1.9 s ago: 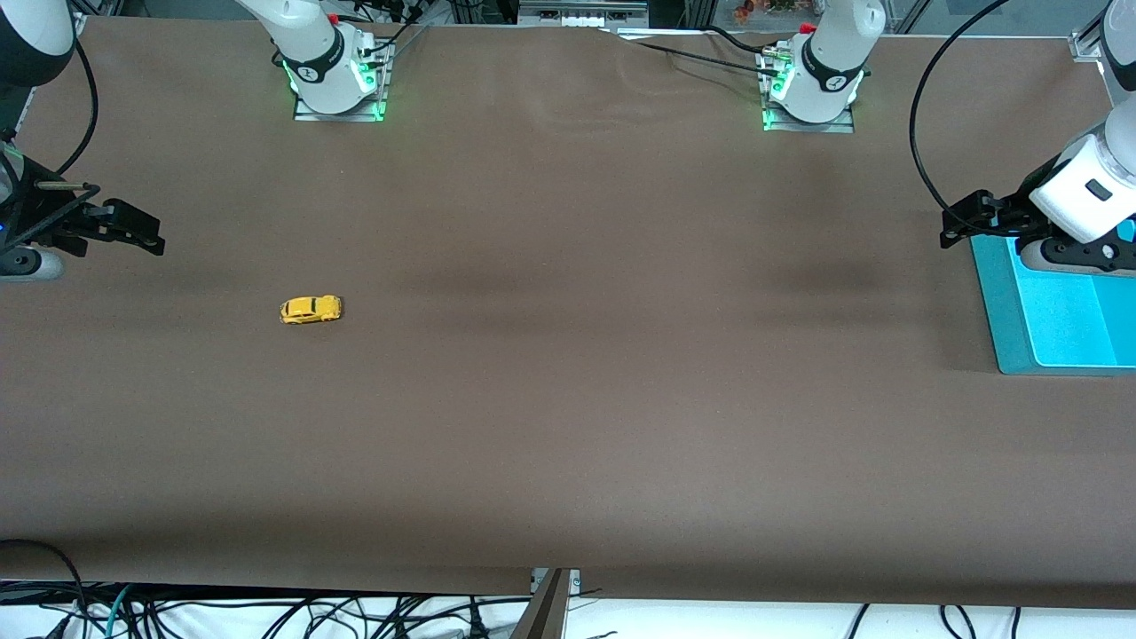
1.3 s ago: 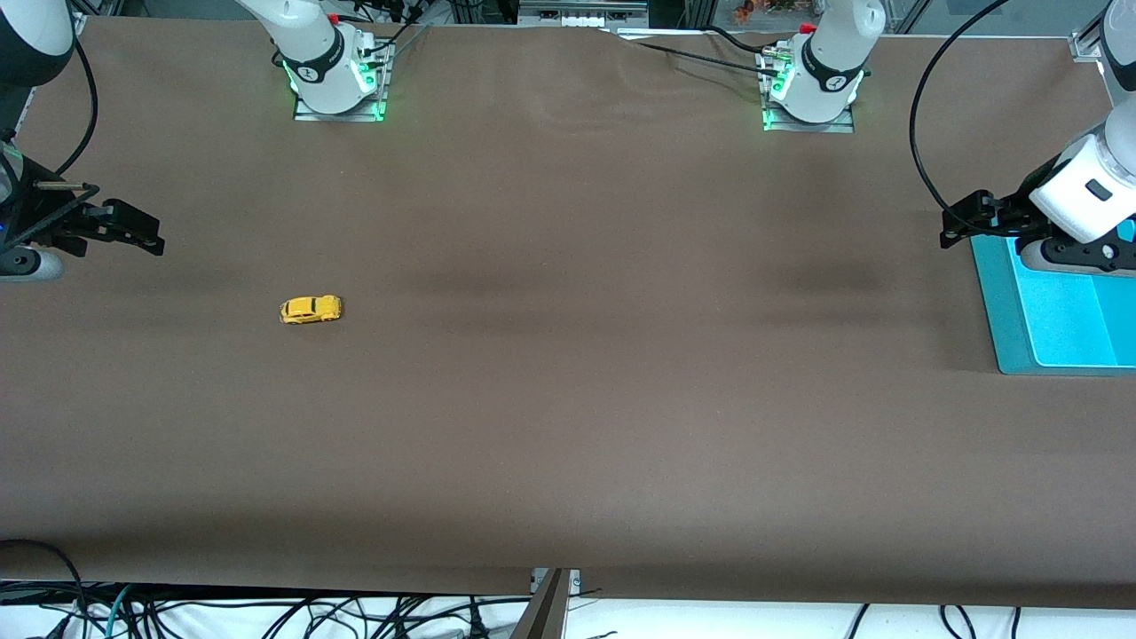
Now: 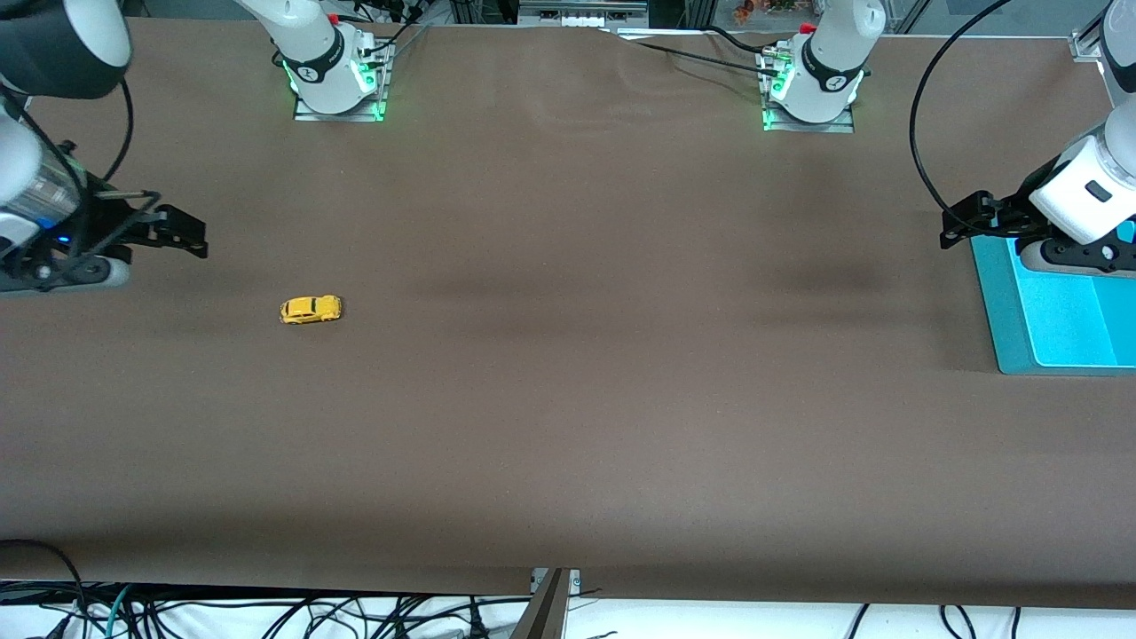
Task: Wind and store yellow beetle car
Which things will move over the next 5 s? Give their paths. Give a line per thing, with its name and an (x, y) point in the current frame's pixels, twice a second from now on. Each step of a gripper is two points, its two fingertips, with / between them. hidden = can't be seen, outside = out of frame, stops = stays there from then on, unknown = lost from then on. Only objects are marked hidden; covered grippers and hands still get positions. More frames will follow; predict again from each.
yellow beetle toy car: (311, 309) (311, 309) (311, 309) (311, 309) (311, 309) (311, 309) (311, 309) (309, 315) (279, 317) (226, 314) (222, 312)
robot's right gripper: (130, 257)/(200, 251) (183, 256)/(247, 243) (198, 287)/(242, 244) (244, 325)/(260, 273) (283, 324)/(292, 278) (295, 330)/(298, 287) (295, 334)/(296, 294) (298, 325)/(299, 307) (263, 327)/(266, 308) (194, 321)/(201, 303) (205, 325)/(214, 295)

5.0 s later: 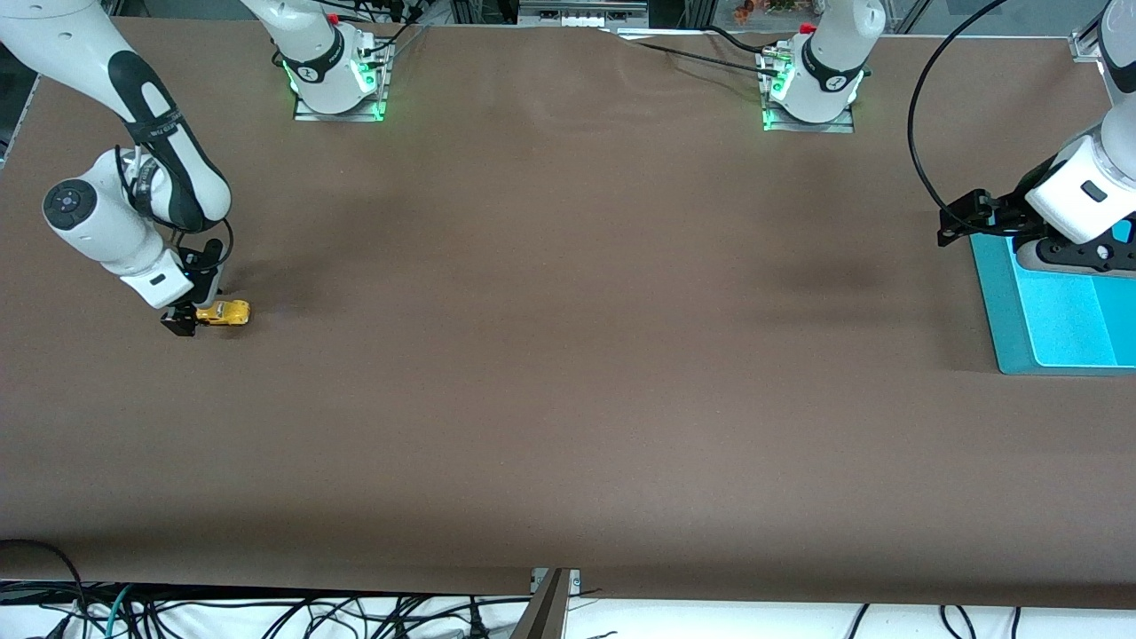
yellow beetle toy car: (222, 312) (308, 313) (538, 313) (762, 314) (904, 312) (953, 311) stops
robot's left gripper: (943, 239)/(1012, 244) (943, 239)/(1012, 244) (943, 239)/(1012, 244) (943, 239)/(1012, 244) (943, 239)/(1012, 244) (941, 233)/(1008, 239) (950, 236)/(1011, 256) (987, 258)/(1027, 295) (987, 291)/(1013, 336) (957, 286)/(978, 327) (952, 292)/(967, 326)
robot's right gripper: (206, 325)/(215, 295) (211, 329)/(222, 288) (213, 331)/(224, 290) (195, 347)/(211, 302) (186, 359)/(221, 317) (198, 348)/(248, 320) (191, 305)/(252, 288) (105, 281)/(174, 269) (38, 259)/(118, 252) (43, 238)/(122, 232) (56, 215)/(133, 213)

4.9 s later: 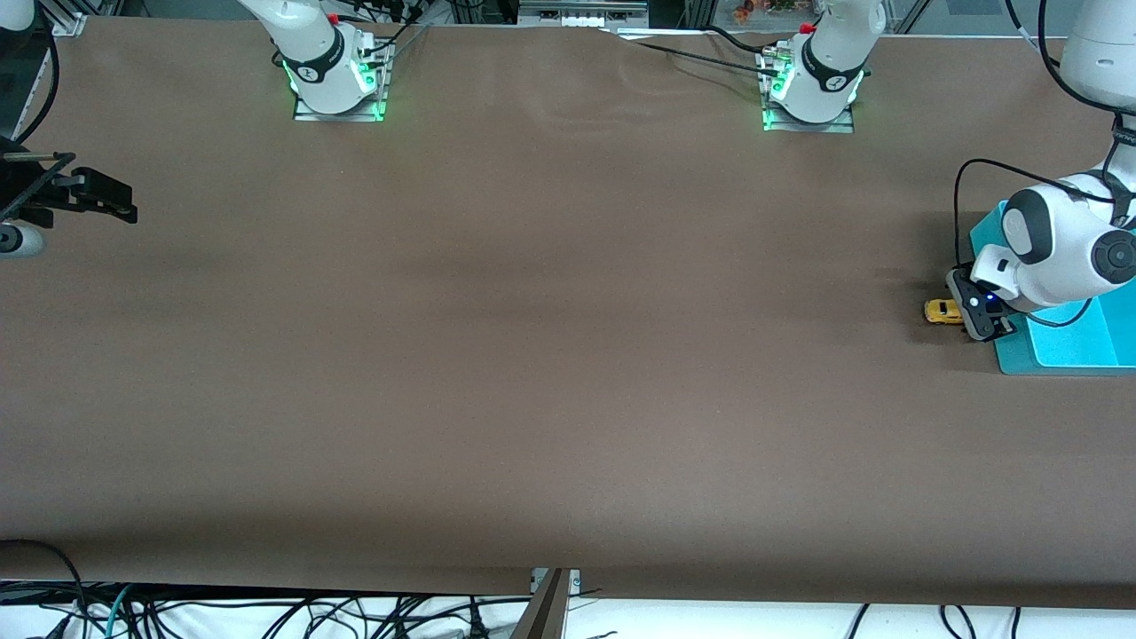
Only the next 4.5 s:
yellow beetle toy car: (953, 311) (970, 307) (998, 296) (1072, 259) (1071, 256) (1056, 259) (1045, 261) hidden hidden hidden
robot's left gripper: (953, 287)/(971, 326) (956, 303)/(966, 326) (1009, 281)/(1018, 307) (1090, 240)/(1097, 266) (1078, 244)/(1082, 267) (1077, 247)/(1083, 288) (1116, 215)/(1132, 271) (1022, 222)/(1058, 274) (955, 232)/(1022, 264) (926, 222)/(997, 231)

